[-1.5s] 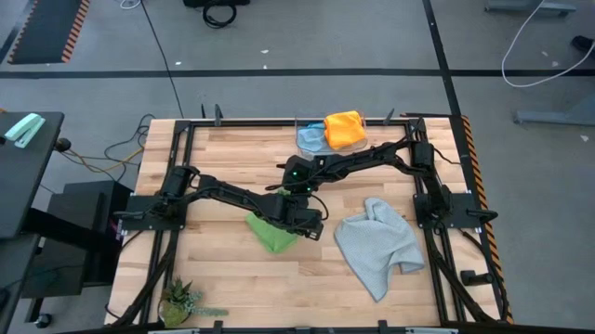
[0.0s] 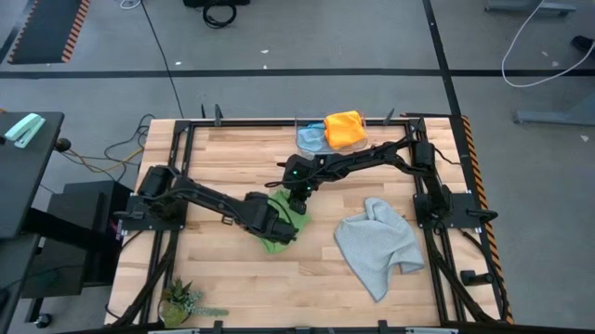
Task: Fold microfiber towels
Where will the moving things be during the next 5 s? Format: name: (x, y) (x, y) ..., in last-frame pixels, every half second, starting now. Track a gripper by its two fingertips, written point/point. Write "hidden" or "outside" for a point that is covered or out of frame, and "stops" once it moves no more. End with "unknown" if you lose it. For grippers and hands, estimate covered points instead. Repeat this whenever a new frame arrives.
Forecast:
robot's left gripper: (252, 219)/(253, 219) (243, 221)/(249, 222) (277, 235)/(286, 238) (307, 234)/(309, 235) (304, 229)/(305, 229) (290, 215)/(291, 216) (279, 215)/(280, 216) (266, 219)/(267, 219) (245, 232)/(246, 233) (243, 236)/(244, 237) (249, 244)/(250, 246)
robot's right gripper: (288, 202)/(288, 202) (288, 205)/(288, 205) (288, 202)/(288, 202) (288, 198)/(288, 198) (289, 198)/(289, 198) (288, 200)/(288, 200) (292, 201)/(292, 201) (295, 188)/(295, 187) (304, 207)/(305, 206) (303, 223)/(304, 222) (303, 218)/(304, 216)

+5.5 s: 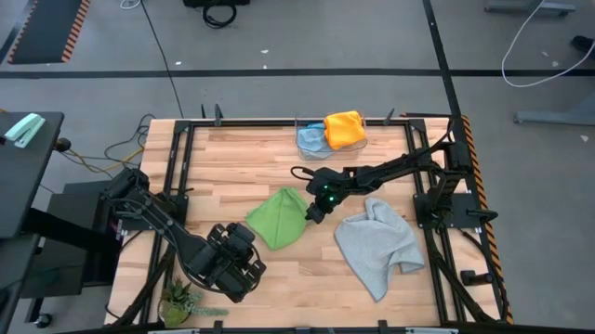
robot's left gripper: (251, 244)/(253, 246) (253, 245)/(255, 246) (254, 245)/(256, 247) (255, 245)/(256, 246) (259, 248)/(260, 249) (259, 250)/(259, 250) (261, 249)/(261, 249) (263, 246)/(264, 247) (266, 244)/(267, 244) (274, 220)/(275, 221) (274, 209)/(275, 210)
robot's right gripper: (306, 219)/(307, 218) (304, 221)/(306, 219) (303, 226)/(305, 224) (298, 222)/(298, 222) (270, 227)/(270, 227) (260, 207)/(260, 207) (258, 201)/(258, 201) (257, 194)/(258, 192) (260, 179)/(262, 176) (285, 189)/(285, 189) (294, 189)/(294, 189)

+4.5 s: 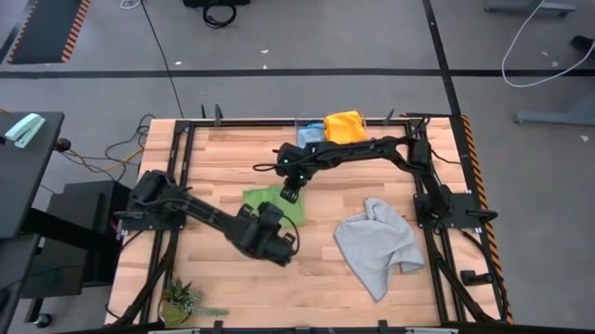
robot's left gripper: (274, 220)/(275, 221) (274, 209)/(275, 210) (273, 205)/(274, 206) (272, 211)/(273, 212) (258, 204)/(259, 205) (248, 194)/(249, 194) (246, 193)/(247, 194) (248, 198)/(249, 199) (250, 212)/(252, 213) (250, 215)/(251, 216) (235, 213)/(237, 215)
robot's right gripper: (285, 189)/(285, 189) (294, 189)/(294, 189) (293, 185)/(293, 185) (291, 194)/(291, 194) (294, 197)/(294, 197) (294, 203)/(294, 203) (296, 205)/(296, 205) (295, 203)/(295, 202) (290, 188)/(292, 186) (317, 190)/(319, 188) (343, 208)/(345, 206)

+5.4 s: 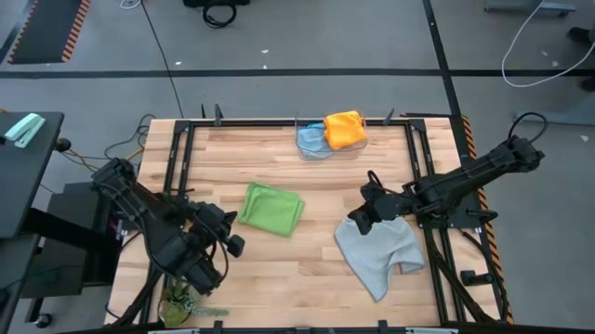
robot's left gripper: (236, 212)/(237, 212) (239, 201)/(241, 202) (246, 207)/(247, 208) (253, 218)/(254, 219) (230, 217)/(232, 218) (219, 219)/(220, 219) (222, 219)/(224, 220) (226, 217)/(227, 218) stops
robot's right gripper: (348, 216)/(350, 214) (348, 215)/(350, 213) (348, 215)/(350, 213) (350, 224)/(352, 221) (344, 227)/(346, 225) (332, 207)/(334, 208) (309, 210)/(315, 212) (291, 219)/(297, 222) (296, 207)/(302, 210) (300, 212)/(307, 215) (291, 209)/(299, 211)

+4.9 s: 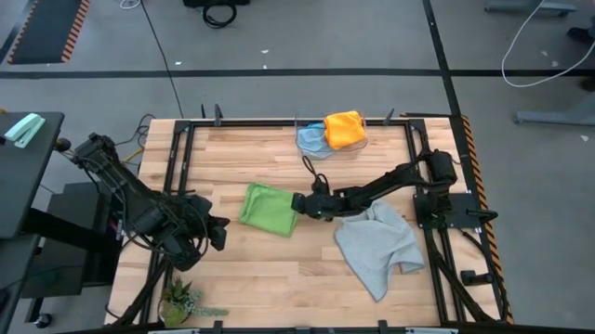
green microfiber towel: (271, 209) (258, 210) (256, 210) (256, 209) (267, 195) (280, 178) (293, 160) (299, 135) (304, 119) (310, 118) (319, 123)
robot's left gripper: (229, 220)/(230, 221) (227, 219)/(228, 220) (220, 231)/(221, 233) (220, 229)/(221, 230) (225, 218)/(226, 220) (233, 205)/(235, 207) (246, 188)/(247, 189) (256, 178)/(258, 179) (278, 177)/(279, 177) (279, 173)/(280, 174) (281, 171)/(282, 172)
robot's right gripper: (295, 208)/(302, 210) (278, 215)/(286, 218) (279, 216)/(284, 218) (281, 214)/(281, 214) (282, 201)/(283, 201) (291, 179)/(291, 179) (304, 150)/(304, 150) (313, 117)/(313, 117) (322, 107)/(322, 107) (329, 99)/(329, 99) (343, 123)/(343, 123)

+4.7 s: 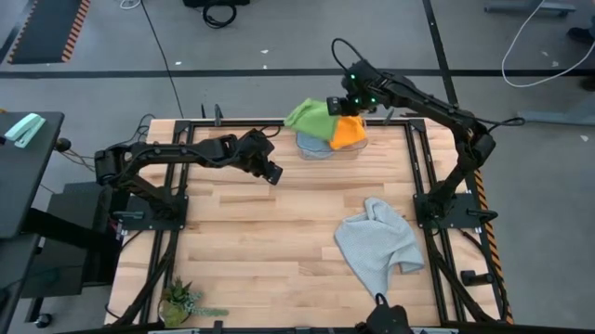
green microfiber towel: (312, 120) (324, 125) (336, 131) stops
robot's left gripper: (279, 173)/(280, 173) (281, 171)/(282, 171) (285, 166)/(286, 167) (284, 162)/(284, 163) (282, 163)/(284, 164) (287, 181)/(288, 182) (303, 226)/(303, 226) (325, 216)/(326, 216) (325, 219)/(325, 220) (324, 218)/(325, 218) (324, 228)/(326, 228)
robot's right gripper: (335, 112)/(335, 112) (348, 127)/(348, 127) (362, 125)/(362, 125) (355, 121)/(359, 120) (354, 119)/(362, 118) (372, 133)/(381, 130) (386, 186)/(393, 185) (392, 214)/(397, 208) (403, 231)/(405, 222) (408, 236)/(410, 228) (409, 244)/(410, 235)

